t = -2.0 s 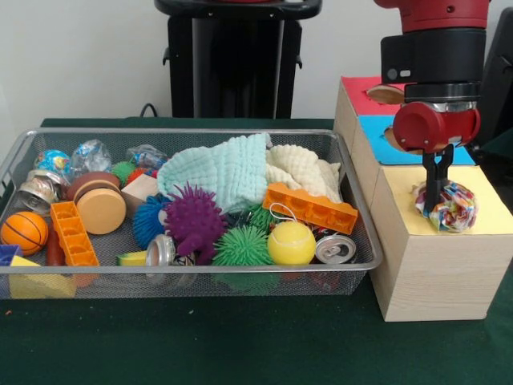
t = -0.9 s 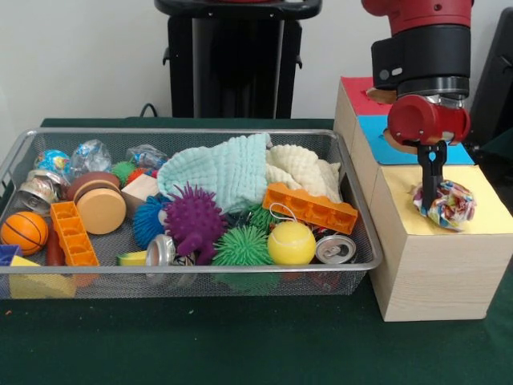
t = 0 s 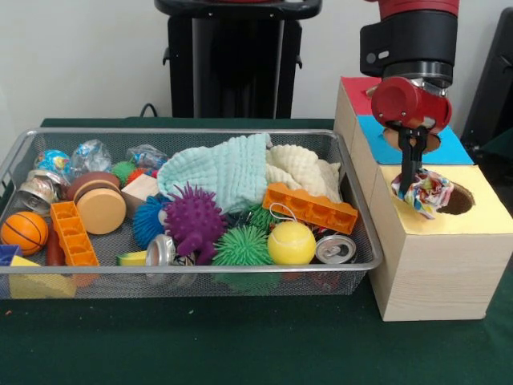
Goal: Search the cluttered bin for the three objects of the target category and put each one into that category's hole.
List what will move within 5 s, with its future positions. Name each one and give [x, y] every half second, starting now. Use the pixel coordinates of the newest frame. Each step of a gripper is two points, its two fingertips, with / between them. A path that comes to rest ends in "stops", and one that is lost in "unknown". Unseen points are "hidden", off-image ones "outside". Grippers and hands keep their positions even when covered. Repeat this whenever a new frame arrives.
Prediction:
crumpled multicoloured paper ball: [423, 192] [409, 177] [394, 169] [363, 175] [329, 184] [327, 170] [384, 150] [426, 148] [424, 149] [401, 150] [392, 149]
gripper: [413, 191]/[413, 191] [397, 176]/[397, 176] [386, 165]/[386, 165] [357, 167]/[357, 167] [316, 182]/[316, 182] [310, 156]/[310, 156] [374, 142]/[374, 142] [416, 142]/[416, 142] [414, 143]/[414, 143] [389, 145]/[389, 145] [382, 144]/[382, 144]

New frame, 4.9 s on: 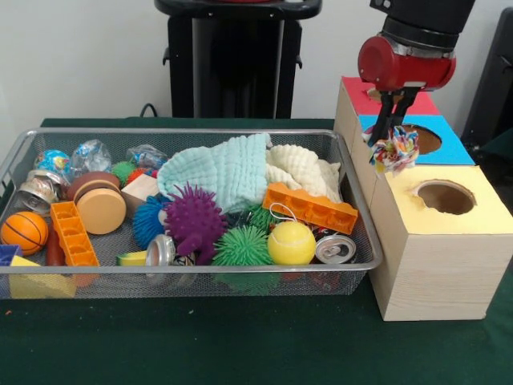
crumpled multicoloured paper ball: [392, 149] [390, 148] [391, 148] [418, 154] [435, 158] [438, 163] [439, 168] [446, 174] [462, 182] [465, 188] [464, 194]
gripper: [382, 144]/[382, 144] [380, 143]/[380, 143] [381, 143]/[381, 143] [407, 148]/[407, 148] [425, 152]/[425, 152] [428, 156]/[428, 156] [427, 164]/[427, 164] [434, 168]/[434, 168] [449, 178]/[449, 178] [454, 187]/[454, 187] [453, 199]/[453, 199]

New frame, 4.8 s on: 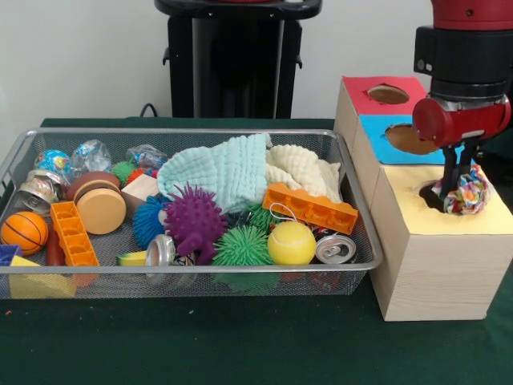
crumpled multicoloured paper ball: [464, 191] [463, 199] [454, 213] [450, 222] hidden hidden hidden hidden [446, 194] [437, 158] [424, 140]
gripper: [453, 194]/[453, 194] [453, 206]/[453, 206] [443, 224]/[443, 224] [440, 231]/[440, 231] [449, 234]/[432, 239] [449, 234]/[432, 239] [442, 236]/[438, 237] [438, 236]/[438, 236] [434, 216]/[434, 216] [424, 153]/[424, 153] [410, 132]/[410, 132]

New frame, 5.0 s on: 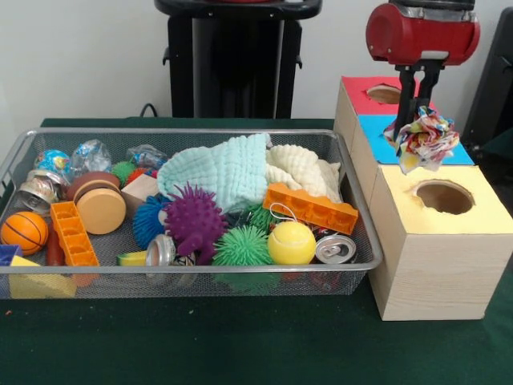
crumpled multicoloured paper ball: [424, 140] [432, 138] [444, 138] [450, 155] [446, 182] [441, 188] [439, 183] [438, 182] [433, 187] stops
gripper: [409, 132]/[409, 132] [418, 131]/[418, 131] [426, 130]/[426, 130] [435, 145]/[435, 145] [431, 174]/[431, 174] [427, 182]/[427, 182] [425, 176]/[425, 176] [426, 175]/[426, 175] [418, 182]/[418, 182] [416, 187]/[416, 187] [417, 187]/[417, 187]

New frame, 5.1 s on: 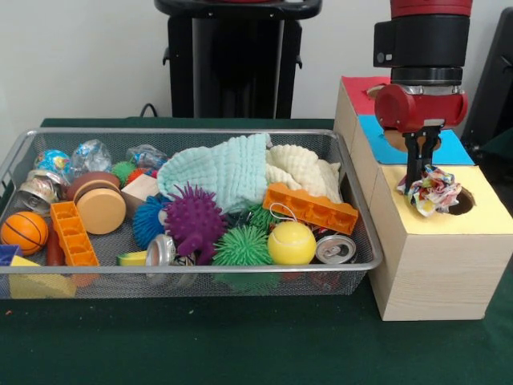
crumpled multicoloured paper ball: [431, 190] [438, 190] [448, 192] [451, 199] [447, 219] [449, 223] [451, 225] [451, 223] [447, 215] [442, 217] [441, 217]
gripper: [418, 187]/[418, 187] [424, 187]/[424, 187] [436, 188]/[436, 188] [442, 202]/[442, 202] [440, 227]/[440, 227] [443, 230]/[443, 230] [455, 230]/[438, 234] [456, 230]/[437, 234] [454, 206]/[435, 210] [446, 170]/[423, 175] [427, 171]/[403, 175]

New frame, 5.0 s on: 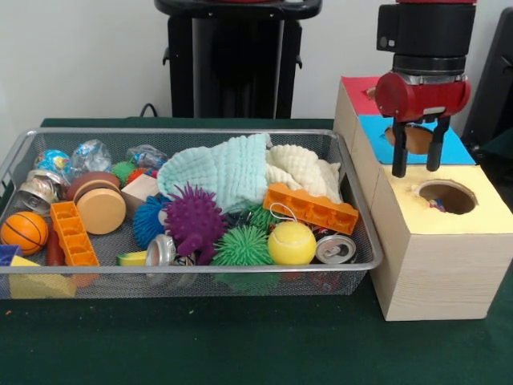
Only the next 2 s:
gripper: [427, 171]/[403, 175] [403, 175]/[393, 177] [376, 164]/[376, 164] [348, 165]/[348, 165] [339, 169]/[339, 169]

